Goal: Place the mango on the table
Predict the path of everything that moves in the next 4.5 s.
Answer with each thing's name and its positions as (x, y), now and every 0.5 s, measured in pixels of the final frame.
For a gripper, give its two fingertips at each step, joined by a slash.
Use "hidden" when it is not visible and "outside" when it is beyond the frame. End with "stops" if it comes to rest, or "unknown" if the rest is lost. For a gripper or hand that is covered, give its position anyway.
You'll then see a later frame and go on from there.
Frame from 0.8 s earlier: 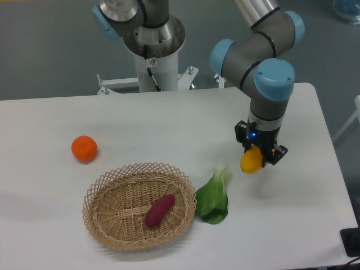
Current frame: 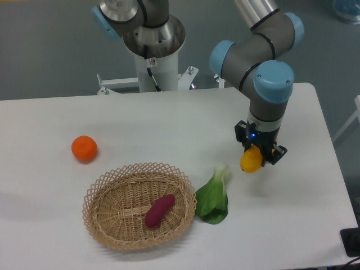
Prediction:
yellow mango: (257, 155) (243, 148) (223, 141) (200, 136) (172, 140) (158, 137) (155, 139) stops
gripper: (260, 161)/(250, 155) (248, 155)/(240, 149) (228, 147)/(222, 140) (201, 142)/(195, 134) (172, 147)/(167, 138) (157, 144)/(151, 133) (159, 147)/(149, 125) (174, 150)/(160, 128) (212, 158)/(196, 136) (249, 171)/(227, 150)

